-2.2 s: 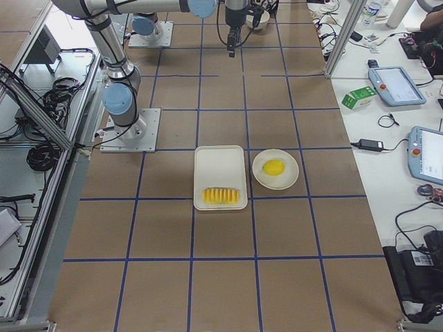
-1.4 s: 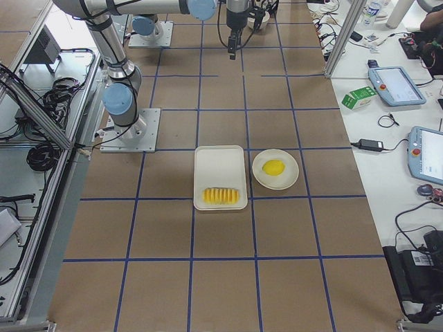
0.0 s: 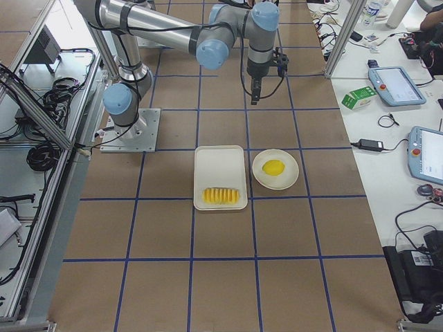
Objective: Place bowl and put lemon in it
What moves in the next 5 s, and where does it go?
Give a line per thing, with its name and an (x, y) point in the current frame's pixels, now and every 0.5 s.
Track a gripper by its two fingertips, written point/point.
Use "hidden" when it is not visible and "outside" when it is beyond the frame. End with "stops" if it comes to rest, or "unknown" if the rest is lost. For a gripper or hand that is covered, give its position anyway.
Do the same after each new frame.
yellow lemon: (273, 167) (273, 167) (273, 167) (273, 167) (273, 167) (273, 166) (266, 146) (259, 126) (255, 104) (253, 80) (252, 79)
robot's left gripper: outside outside outside outside outside/(257, 4) (257, 3)/(258, 11) (257, 8)/(258, 15) (257, 11)/(258, 18) (257, 14)/(257, 15) (257, 13)/(257, 13) (257, 21)/(257, 21)
robot's right gripper: (254, 86)/(253, 103) (263, 123)/(265, 141) (271, 141)/(273, 159) (278, 156)/(281, 174) (277, 157)/(280, 175) (275, 159)/(277, 176) (275, 158)/(277, 170) (266, 129)/(268, 142) (258, 94)/(259, 106) (257, 75)/(256, 86) (256, 75)/(254, 85)

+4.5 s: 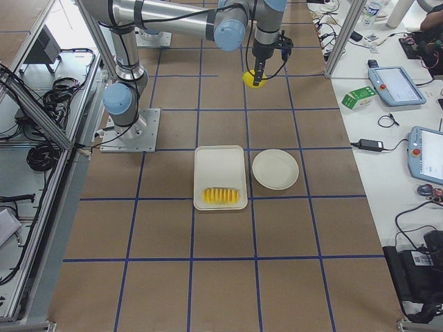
yellow lemon: (253, 79) (252, 79) (250, 79) (248, 76) (247, 68) (250, 64) (253, 60) (254, 59) (251, 60) (249, 63) (247, 66)
robot's left gripper: (257, 12)/(257, 12) (257, 22)/(257, 22) (255, 47)/(255, 47) (250, 58)/(250, 58) (247, 59)/(247, 59) (247, 58)/(247, 58) (251, 43)/(251, 50) (252, 24)/(251, 33) (248, 9)/(248, 18) outside/(240, 5) outside
robot's right gripper: (257, 75)/(256, 85) (256, 75)/(254, 85) (254, 75)/(252, 85) (249, 75)/(247, 85) (250, 66)/(248, 75) (251, 59)/(249, 68) (256, 59)/(255, 68) (256, 54)/(255, 62) (253, 58)/(252, 65) (250, 63)/(249, 70) (248, 65)/(247, 72)

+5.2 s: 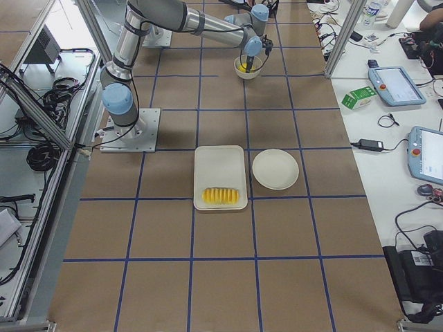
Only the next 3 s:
robot's right gripper: (248, 63)/(247, 73) (251, 58)/(249, 69) (252, 47)/(248, 59) (243, 49)/(240, 62) (238, 52)/(235, 65) (235, 48)/(233, 61) (235, 47)/(233, 60)

